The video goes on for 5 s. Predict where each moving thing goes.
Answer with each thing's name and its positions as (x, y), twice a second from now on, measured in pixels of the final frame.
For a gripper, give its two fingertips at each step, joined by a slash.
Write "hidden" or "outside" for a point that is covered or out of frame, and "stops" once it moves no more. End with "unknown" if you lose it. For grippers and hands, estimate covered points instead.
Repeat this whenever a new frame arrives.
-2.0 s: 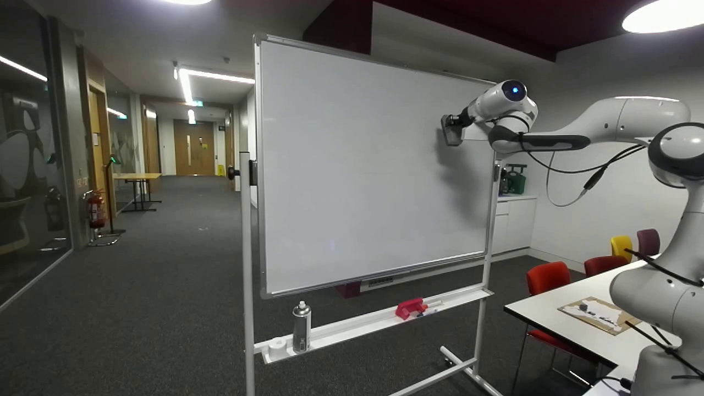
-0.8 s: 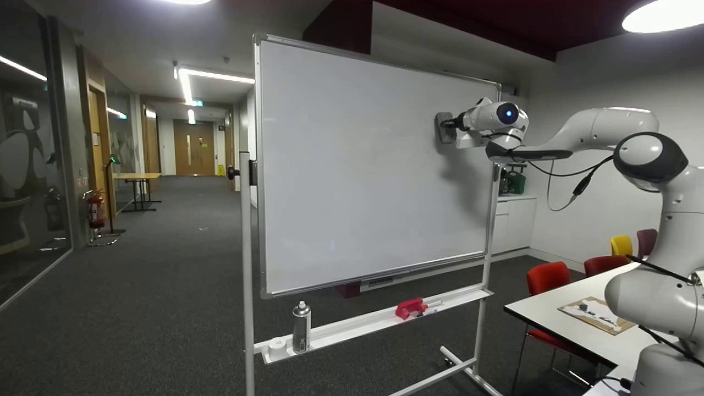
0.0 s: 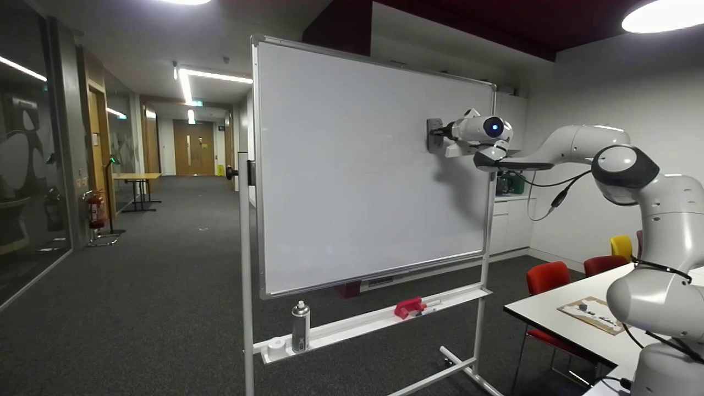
grey whiteboard eraser: (435, 134) (429, 133) (430, 131) (432, 129) (433, 128) (447, 122) (439, 121) (419, 123) (397, 135) (394, 141) (402, 138)
gripper: (440, 132)/(430, 133) (436, 132)/(425, 133) (426, 132)/(416, 135) (427, 132)/(417, 135) (439, 126)/(430, 127) (456, 121)/(446, 121) (446, 121)/(436, 121) (423, 121)/(414, 123) (402, 133)/(394, 138) (396, 142)/(388, 147) (401, 138)/(393, 142)

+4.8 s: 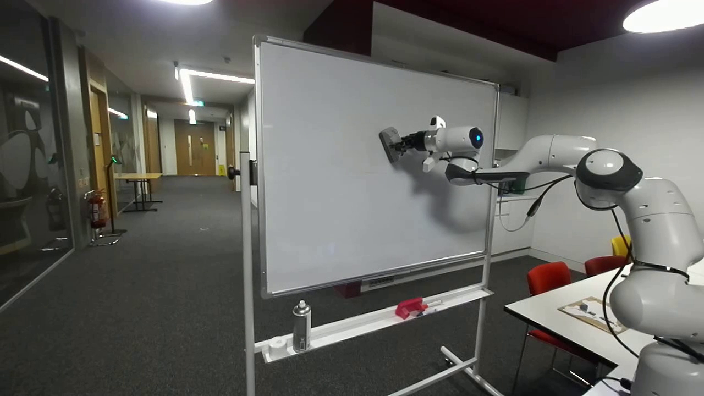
grey whiteboard eraser: (392, 144) (417, 129) (438, 117) (428, 117) (419, 117) (406, 127) (406, 126) (406, 124) (415, 125) (422, 125) (424, 126)
gripper: (397, 141)/(390, 146) (413, 129)/(404, 131) (448, 116)/(439, 114) (453, 114)/(443, 112) (426, 116)/(417, 115) (409, 131)/(401, 133) (409, 132)/(401, 135) (413, 122)/(404, 124) (422, 118)/(412, 120) (428, 124)/(417, 124) (431, 123)/(419, 122)

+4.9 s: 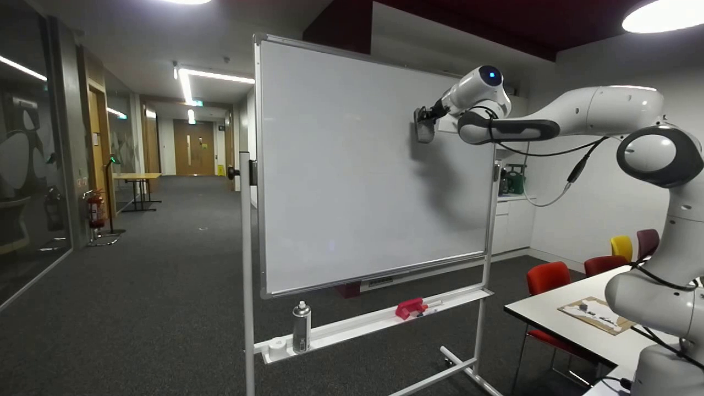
grey whiteboard eraser: (424, 125) (425, 127) (420, 140) (411, 159) (407, 169) (418, 161) (435, 161) (451, 167) (466, 175) (480, 183) (502, 200)
gripper: (430, 123)/(418, 122) (431, 125)/(419, 124) (428, 137)/(416, 136) (418, 157)/(406, 157) (412, 167)/(399, 167) (425, 159)/(411, 155) (446, 156)/(433, 151) (451, 160)/(437, 154) (454, 166)/(441, 159) (482, 180)/(469, 171) (525, 200)/(512, 191)

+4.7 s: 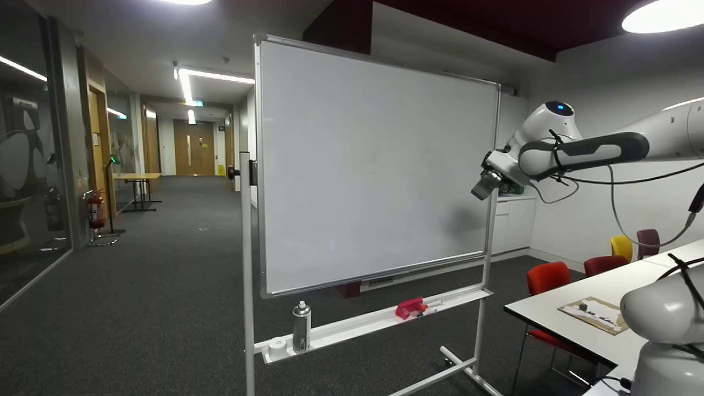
grey whiteboard eraser: (485, 186) (510, 207) (535, 227) (543, 235) (541, 236) (544, 244) (544, 251) (544, 259) (543, 269) (541, 281) (540, 293)
gripper: (495, 185)/(483, 176) (538, 208)/(524, 200) (553, 231)/(537, 225) (549, 235)/(533, 230) (549, 237)/(533, 231) (556, 245)/(541, 240) (557, 258)/(543, 252) (554, 262)/(540, 256) (554, 269)/(540, 264) (556, 283)/(542, 279) (549, 295)/(536, 290)

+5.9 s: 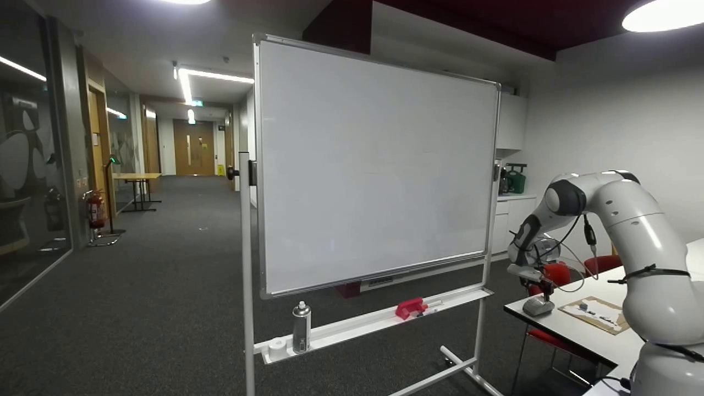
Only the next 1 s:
gripper: (546, 301)/(531, 295) (549, 298)/(529, 291) (556, 289)/(535, 282)

